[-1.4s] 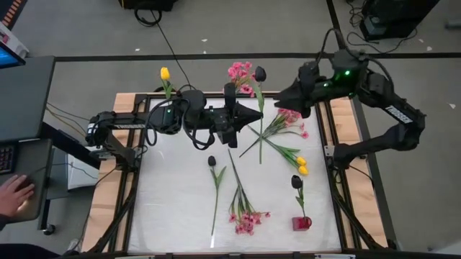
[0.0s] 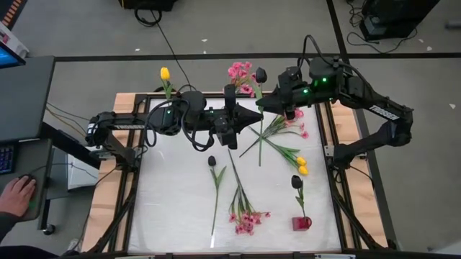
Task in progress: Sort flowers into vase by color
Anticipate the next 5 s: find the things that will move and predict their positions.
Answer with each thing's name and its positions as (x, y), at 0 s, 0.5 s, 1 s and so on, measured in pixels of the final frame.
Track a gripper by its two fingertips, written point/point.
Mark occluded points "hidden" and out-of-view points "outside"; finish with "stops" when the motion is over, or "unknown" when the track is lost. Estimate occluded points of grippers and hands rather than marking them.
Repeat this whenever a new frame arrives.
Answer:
black tulip: (260, 112) (260, 112) (260, 112) (260, 112) (269, 110) (277, 109) (292, 109) (340, 114) (363, 124) (371, 129) (371, 141)
robot's right gripper: (257, 105)/(259, 110) (258, 106)/(259, 109) (258, 107)/(259, 108) (258, 107)/(259, 108) (258, 105)/(259, 107) (264, 97)/(264, 98) (289, 99)/(287, 98) (336, 105)/(333, 103) (368, 119)/(366, 116) (368, 124)/(366, 122) (368, 136)/(365, 134)

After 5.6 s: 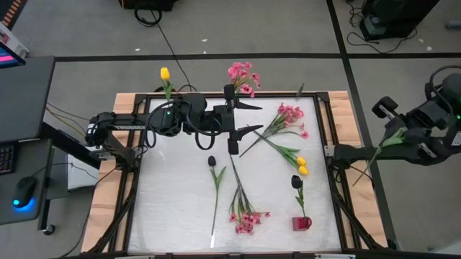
black tulip: (384, 152) (376, 160) (362, 165) (355, 169) (349, 173) (339, 178) (333, 182) (326, 187) (324, 188) (322, 189) (321, 190)
robot's right gripper: (382, 150)/(379, 148) (375, 159)/(373, 157) (358, 166)/(355, 164) (353, 169)/(350, 167) (349, 174)/(347, 172) (338, 179)/(335, 177) (331, 184)/(328, 183) (323, 186)/(321, 185) (319, 188)/(317, 186) (318, 188)/(316, 186) (315, 191)/(313, 190)

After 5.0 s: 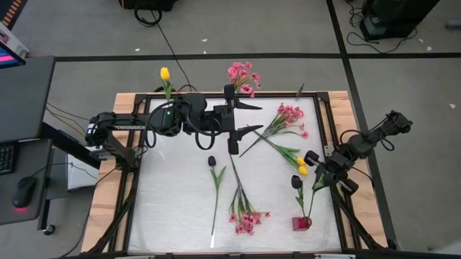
black tulip: (321, 190) (322, 193) (323, 196) (325, 199) (326, 201) stops
robot's right gripper: (315, 191)/(313, 190) (318, 194)/(316, 193) (322, 198)/(316, 194) (325, 201)/(316, 196) (330, 205)/(318, 200) (338, 210)/(319, 203) (337, 213)/(318, 205) (331, 211)/(313, 203) (336, 208)/(318, 200) (343, 203)/(324, 196) (350, 200)/(330, 193)

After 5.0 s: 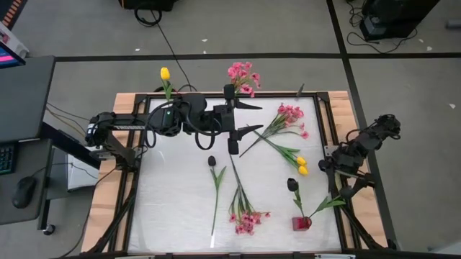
robot's right gripper: (350, 200)/(330, 193) (359, 198)/(338, 192) (366, 192)/(344, 185) (367, 182)/(344, 173) (346, 154)/(329, 142) (332, 128)/(323, 117) (325, 115)/(324, 102) (308, 117)/(315, 103) (302, 103)/(315, 92) (287, 111)/(297, 100) (285, 122)/(293, 114)

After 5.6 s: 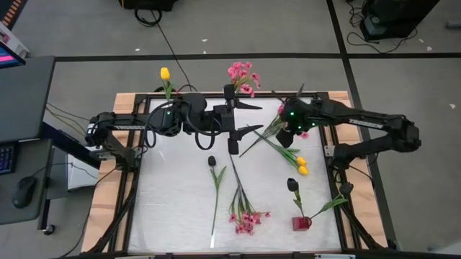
robot's right gripper: (277, 138)/(285, 130) (276, 144)/(283, 135) (276, 146)/(283, 138) (278, 149)/(285, 142) (281, 152)/(287, 146) (280, 151)/(285, 145) (279, 151)/(284, 147) (279, 152)/(285, 147) (281, 152)/(284, 149) (282, 153)/(283, 152) (285, 155)/(286, 154)

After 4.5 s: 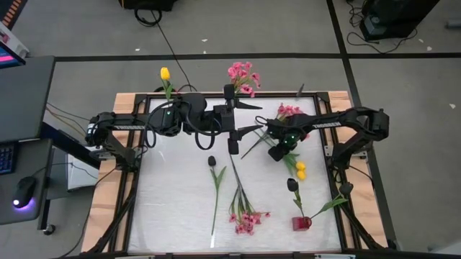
yellow tulip: (282, 147) (288, 150) (294, 153) (297, 157) (289, 152) (274, 142) (270, 137) (269, 136) (270, 137) (276, 145) (282, 149)
robot's right gripper: (282, 153)/(283, 152) (285, 155)/(286, 154) (297, 160)/(298, 159) (299, 164)/(300, 164) (288, 160)/(289, 160) (271, 147)/(271, 147) (267, 141)/(267, 141) (267, 140)/(267, 140) (268, 141)/(267, 141) (272, 147)/(272, 148) (278, 151)/(278, 152)

